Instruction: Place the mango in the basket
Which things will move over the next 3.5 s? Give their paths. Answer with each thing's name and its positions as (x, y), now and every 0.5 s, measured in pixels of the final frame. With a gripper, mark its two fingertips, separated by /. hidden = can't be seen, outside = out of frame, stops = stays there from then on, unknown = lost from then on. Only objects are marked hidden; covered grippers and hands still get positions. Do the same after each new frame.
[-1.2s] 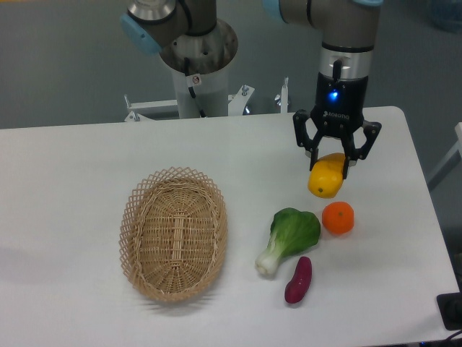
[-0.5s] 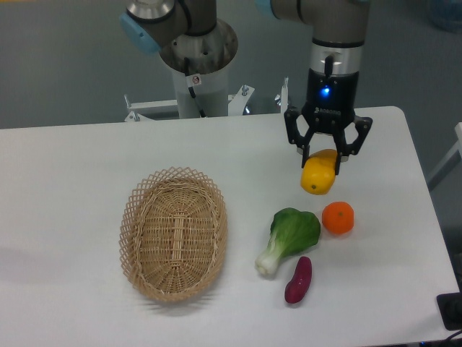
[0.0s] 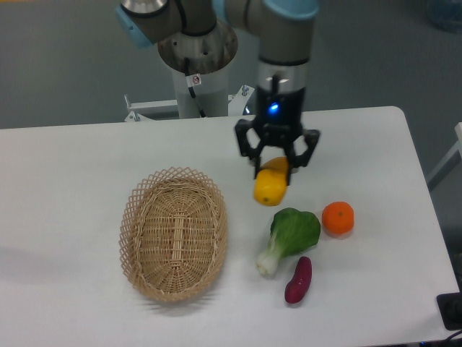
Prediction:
yellow mango: (272, 181) (216, 214) (171, 240) (165, 240) stops
gripper: (283, 182)/(260, 178) (213, 218)/(192, 215) (180, 241)/(161, 238) (175, 243)/(157, 239) (178, 242)/(154, 238) (204, 242)/(168, 236) (272, 229)/(232, 222) (324, 188)/(280, 174)

